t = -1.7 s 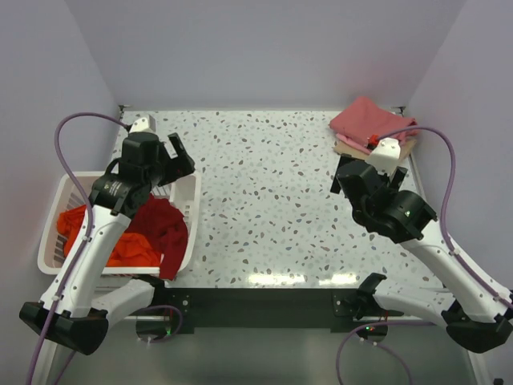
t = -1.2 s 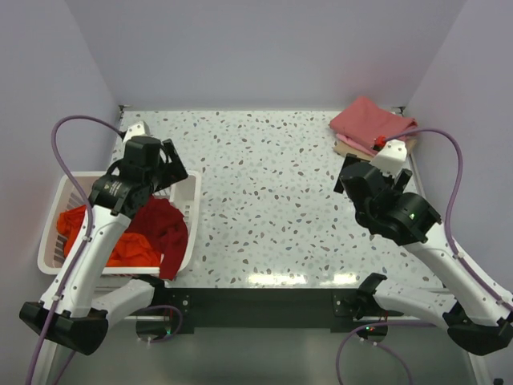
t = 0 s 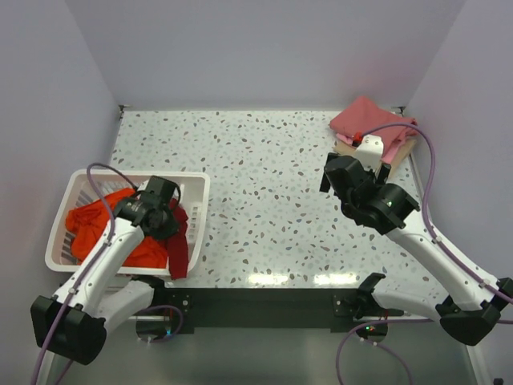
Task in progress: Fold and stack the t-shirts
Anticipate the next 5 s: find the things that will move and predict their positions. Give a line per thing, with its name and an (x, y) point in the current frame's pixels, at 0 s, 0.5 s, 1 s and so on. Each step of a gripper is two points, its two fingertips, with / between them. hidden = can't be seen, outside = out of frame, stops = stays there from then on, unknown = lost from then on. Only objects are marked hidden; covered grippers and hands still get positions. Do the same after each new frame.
dark red t-shirt: (168, 233) (185, 174) (226, 134) (276, 153) (274, 198) (273, 203) (273, 205) (273, 205) (297, 190) (309, 194) (309, 205)
orange t-shirt: (115, 229) (130, 232) (141, 232) stops
robot's left gripper: (171, 233)/(173, 233) (166, 124)/(168, 123) (228, 27)/(229, 27) (293, 84)/(297, 86) (244, 157)/(267, 153) (239, 189)/(263, 187) (231, 201)/(256, 200) (241, 212)/(245, 211) (252, 168)/(254, 168) (233, 189)/(252, 192) (231, 217)/(248, 219)
robot's right gripper: (332, 176)/(365, 182) (332, 175)/(365, 181) (345, 175)/(378, 186) (360, 180)/(392, 195) (344, 195)/(374, 205) (316, 196)/(338, 203) (309, 202)/(328, 208) (315, 207)/(315, 207) (372, 161)/(372, 161) (396, 175)/(396, 175) (390, 197)/(390, 197)

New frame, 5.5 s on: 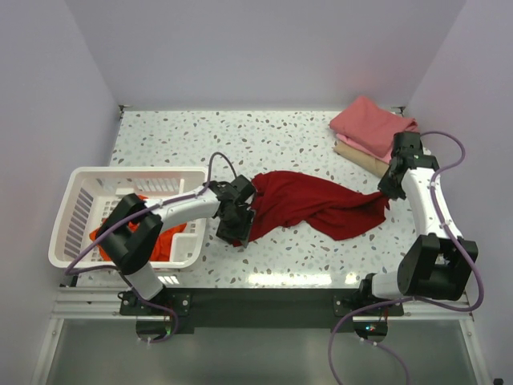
dark red t-shirt: (309, 205) (311, 204) (308, 196) (291, 188) (292, 163) (300, 128) (334, 157) (330, 161) (331, 133) (330, 151) (326, 175)
robot's left gripper: (232, 243)/(246, 246) (233, 242)/(239, 243) (248, 184)/(248, 184) (191, 146)/(191, 146) (197, 105)/(197, 105) (176, 59)/(177, 59) (168, 76)/(169, 76) (223, 84)/(223, 84) (215, 71)/(215, 71) (151, 62)/(152, 62) (213, 51)/(213, 51)
robot's right gripper: (388, 196)/(388, 196) (384, 193)/(384, 193) (384, 185)/(384, 185) (352, 212)/(352, 212) (389, 142)/(389, 142) (447, 93)/(447, 93) outside (472, 78)/(472, 78) (468, 75)/(468, 75) outside (511, 79)/(511, 79)

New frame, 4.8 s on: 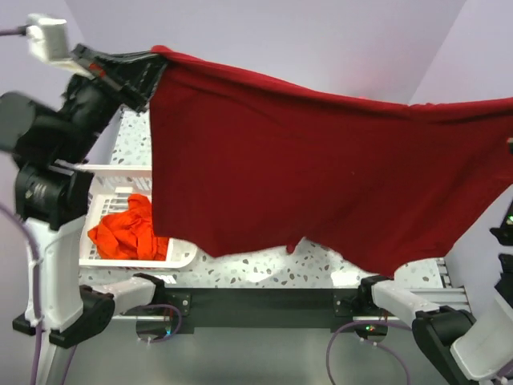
dark red t-shirt: (329, 164) (324, 188) (321, 202) (321, 202) (321, 202) (321, 202) (321, 202) (321, 202) (321, 201) (321, 195) (319, 184)
robot's left gripper: (167, 50)/(168, 50) (246, 68)/(251, 68) (241, 108)/(262, 105) (255, 151)/(279, 156) (230, 180)/(254, 184) (234, 195)/(249, 199) (235, 195)/(245, 198) (239, 193)/(242, 194) (236, 189)/(236, 189) (222, 159)/(222, 159) (218, 141)/(218, 141)
robot's right gripper: outside (452, 87)/(452, 87) (407, 102)/(434, 119) (348, 178)/(372, 192) (337, 202)/(359, 216) (336, 203)/(358, 217) (336, 203)/(357, 218) (335, 205)/(357, 219) (334, 209)/(356, 223) (335, 198)/(356, 211) (334, 174)/(354, 186)

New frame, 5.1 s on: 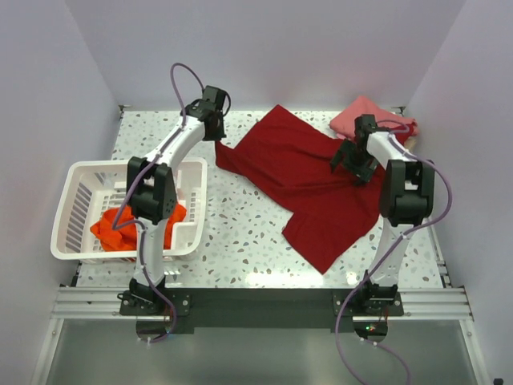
robot's left gripper: (216, 139)/(216, 139) (216, 139)/(216, 139) (216, 139)/(216, 139) (211, 141)/(211, 141) (212, 141)/(212, 141) (211, 143)/(211, 143) (210, 145)/(210, 145) (209, 142)/(209, 142) (208, 144)/(208, 144) (219, 135)/(219, 135) (230, 141)/(230, 141)
robot's right gripper: (334, 172)/(354, 183) (322, 201)/(347, 211) (304, 267)/(329, 276) (309, 268)/(328, 279) (310, 263)/(325, 273) (310, 264)/(318, 269) (318, 268)/(318, 268) (320, 270)/(320, 270) (315, 261)/(315, 261) (340, 229)/(340, 229) (375, 213)/(375, 213)

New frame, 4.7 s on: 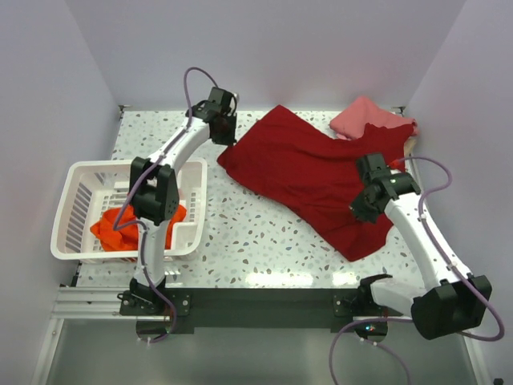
robot's left gripper: (232, 144)/(232, 144) (233, 134)/(233, 134) (238, 134)/(251, 134) (216, 144)/(236, 143) (217, 157)/(232, 158) (229, 160)/(229, 160) (220, 146)/(220, 146) (216, 145)/(216, 145) stops
robot's right gripper: (358, 217)/(358, 217) (381, 210)/(381, 210) (383, 202)/(384, 203) (372, 190)/(391, 206) (366, 211)/(385, 227) (366, 217)/(385, 233) (362, 227)/(379, 241) (345, 237)/(357, 245) (341, 248)/(351, 255) (338, 248)/(345, 252) (339, 253)/(339, 253)

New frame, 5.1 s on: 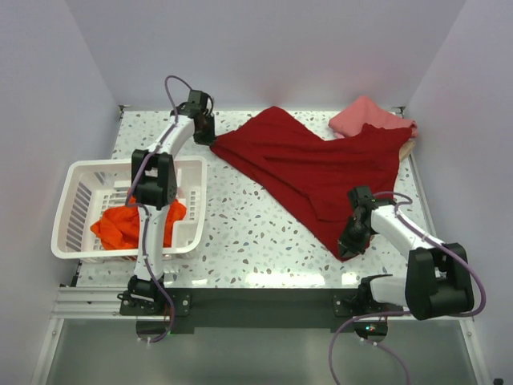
robot's left gripper: (213, 145)/(213, 144) (212, 145)/(212, 145) (204, 145)/(217, 145) (216, 143)/(236, 144) (229, 161)/(249, 163) (227, 164)/(248, 165) (227, 164)/(247, 165) (225, 164)/(246, 166) stops
robot's right gripper: (340, 256)/(341, 256) (344, 260)/(344, 260) (343, 262)/(349, 265) (333, 217)/(352, 225) (316, 218)/(333, 223) (322, 220)/(328, 221) (326, 212)/(326, 212) (332, 189)/(345, 190) (320, 195)/(338, 199) (308, 215)/(325, 219) (316, 206)/(332, 209)

